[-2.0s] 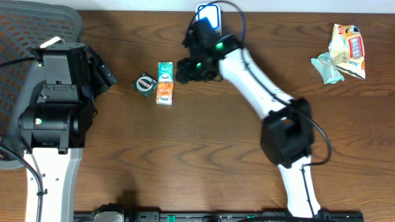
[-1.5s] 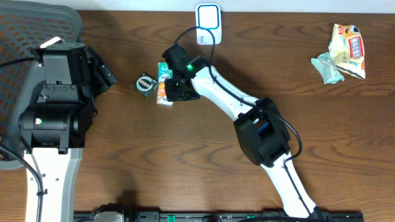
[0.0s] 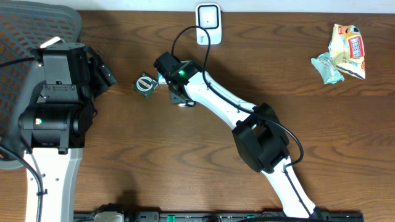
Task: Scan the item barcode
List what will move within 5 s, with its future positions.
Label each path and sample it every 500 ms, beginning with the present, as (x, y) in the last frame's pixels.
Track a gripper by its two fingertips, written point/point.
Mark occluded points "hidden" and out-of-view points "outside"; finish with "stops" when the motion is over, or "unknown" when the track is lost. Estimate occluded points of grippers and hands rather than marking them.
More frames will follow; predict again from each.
small orange packet: (184, 97) (196, 97) (196, 96) (196, 96) (193, 99) (198, 86) (225, 68) (223, 66) (223, 65) (222, 68) (221, 63)
robot's right gripper: (183, 97)/(196, 95) (199, 91)/(218, 89) (194, 88)/(214, 85) (198, 92)/(207, 90) (195, 96)/(195, 96) (210, 75)/(210, 75) (229, 65)/(229, 65) (228, 62)/(228, 62) (227, 61)/(227, 61) (226, 73)/(226, 73) (222, 54)/(222, 54)

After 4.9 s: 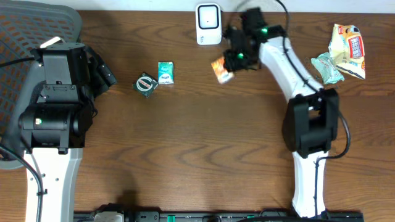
small orange packet: (222, 70) (216, 35) (214, 4) hidden hidden hidden hidden (331, 48) stops
small teal tissue pack: (165, 73) (165, 73) (165, 73) (165, 73) (165, 73) (165, 73) (165, 73) (165, 73) (165, 73) (165, 73) (174, 75)
robot's right gripper: (225, 65)/(225, 65) (220, 27)/(220, 27) outside (213, 15)/(213, 15) (221, 13)/(221, 13) (314, 23)/(314, 23) (320, 45)/(352, 40) (252, 26)/(266, 26) (174, 44)/(197, 41) (162, 65)/(181, 65) (166, 73)/(170, 73)

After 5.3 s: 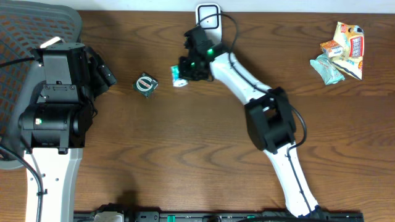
small teal tissue pack: (179, 76) (204, 62) (235, 42) (222, 47) hidden hidden hidden hidden hidden hidden hidden
robot's right gripper: (182, 75)/(182, 75) (205, 60)/(205, 60) (239, 41)/(239, 41) (224, 46)/(224, 46) (211, 62)/(211, 62) (204, 20)/(204, 20) outside (216, 16)/(216, 16) (252, 13)/(252, 13) (340, 30)/(349, 30) (307, 42)/(337, 45)

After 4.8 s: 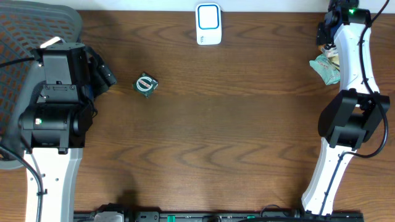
robot's right gripper: (329, 37)/(361, 38) (263, 46)/(287, 51) (214, 55)/(237, 53) (173, 62)/(196, 52) (147, 84)/(170, 69) (148, 84)/(171, 67) (148, 84)/(171, 67) (148, 84)/(171, 67) (148, 84)/(171, 68) (144, 89)/(166, 73) (144, 90)/(166, 74)

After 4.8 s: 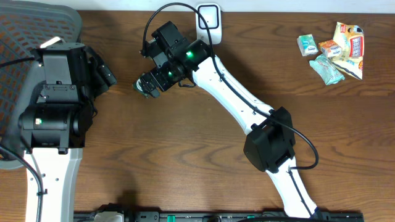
dark green packet with round white logo: (145, 84) (145, 84) (145, 84) (145, 84) (145, 85) (145, 85) (149, 88) (160, 94) (163, 94) hidden hidden
robot's right gripper: (144, 90)/(166, 74) (149, 86)/(172, 71) (130, 61)/(154, 45) (140, 77)/(151, 70) (156, 80)/(163, 76) (132, 60)/(148, 53) (136, 78)/(151, 71) (154, 87)/(169, 79) (151, 93)/(168, 80) (153, 102)/(172, 83) (161, 99)/(182, 82)

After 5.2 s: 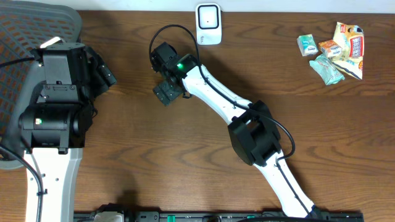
dark green packet with round white logo: hidden hidden hidden hidden (172, 92) (181, 93) (194, 105) stops
robot's right gripper: (162, 97)/(184, 82) (164, 96)/(185, 80) (166, 95)/(187, 79) (162, 103)/(176, 82) (166, 98)/(176, 87) (181, 90)/(189, 87) (205, 89)/(212, 97) (210, 89)/(230, 88) (180, 110)/(202, 93) (179, 110)/(200, 90) (186, 112)/(203, 99)

